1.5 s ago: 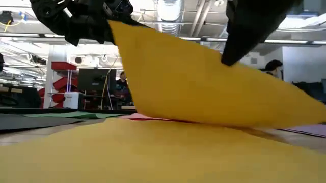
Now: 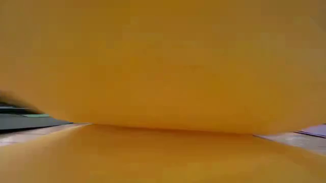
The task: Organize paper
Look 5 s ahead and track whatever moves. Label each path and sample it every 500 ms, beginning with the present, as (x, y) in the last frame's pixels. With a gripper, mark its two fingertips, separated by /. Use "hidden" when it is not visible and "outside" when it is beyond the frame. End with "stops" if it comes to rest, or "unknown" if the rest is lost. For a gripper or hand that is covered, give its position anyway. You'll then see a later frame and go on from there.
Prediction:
yellow paper sheet: (166, 65) (164, 101) (163, 137) (163, 151) (163, 151) (161, 151) stops
left gripper: outside outside (149, 38)/(147, 36) (149, 39)/(147, 37) (148, 40)/(147, 38) (149, 41)/(147, 39) (149, 41)/(147, 39) (149, 41)/(147, 39) (147, 52)/(146, 50) (146, 64)/(144, 62) (147, 71)/(145, 69)
right gripper: outside outside outside outside outside outside outside (298, 110)/(314, 112) (278, 113)/(312, 112) (241, 118)/(279, 116) (228, 119)/(234, 119)

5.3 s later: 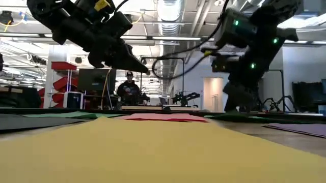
green paper sheet: (254, 117) (248, 109) (244, 107) (242, 106) (241, 106) (242, 107) (245, 113) (248, 119) stops
left gripper: (148, 72)/(147, 70) (160, 68)/(158, 66) (195, 77)/(194, 72) (222, 85)/(221, 79) (227, 86)/(226, 82) (225, 88)/(225, 85) (225, 94)/(225, 91) (224, 100)/(225, 98) (233, 92)/(234, 88) (242, 101)/(243, 97) (239, 112)/(241, 110)
right gripper: (226, 112)/(229, 112) (228, 89)/(232, 90) (227, 87)/(230, 87) (225, 85)/(229, 85) (225, 85)/(228, 86) (230, 85)/(234, 85) (256, 81)/(260, 82) (283, 78)/(287, 78) (300, 82)/(305, 82) (303, 83)/(308, 84) (303, 83)/(308, 84)

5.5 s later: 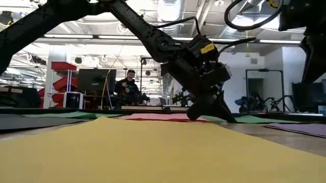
green paper sheet: (248, 119) (234, 109) (218, 110) (203, 105) (173, 100) (133, 101) (99, 102) (91, 99) (82, 97) (77, 104) (74, 114)
left gripper: (233, 122)/(236, 121) (224, 93)/(227, 92) (201, 87)/(203, 87) (184, 77)/(186, 77) (157, 70)/(159, 70) (119, 74)/(121, 73) (85, 76)/(88, 76) (74, 74)/(77, 73) (63, 72)/(65, 71) (65, 68)/(69, 67) (76, 68)/(81, 66)

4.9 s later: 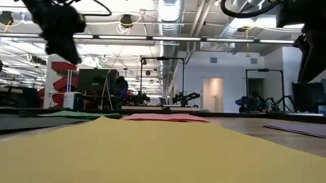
left gripper: (74, 65)/(80, 63) (82, 84)/(86, 82) (89, 103)/(92, 102) (102, 114)/(106, 113) (99, 115)/(102, 115) (95, 115)/(98, 114) (90, 113)/(93, 113) (98, 115)/(101, 114) (112, 118)/(114, 117) stops

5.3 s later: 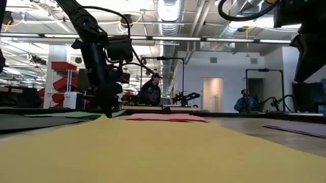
left gripper: (108, 118)/(111, 118) (116, 97)/(119, 96) (128, 61)/(128, 59) (121, 43)/(120, 41) (96, 44)/(94, 42) (89, 51)/(88, 49) stops
right gripper: (295, 81)/(300, 82) (284, 77)/(289, 79) (262, 56)/(265, 56) (255, 31)/(256, 29) (263, 27)/(265, 25) (255, 46)/(257, 43) (249, 57)/(251, 55) (248, 63)/(250, 61) (248, 67)/(249, 64) stops

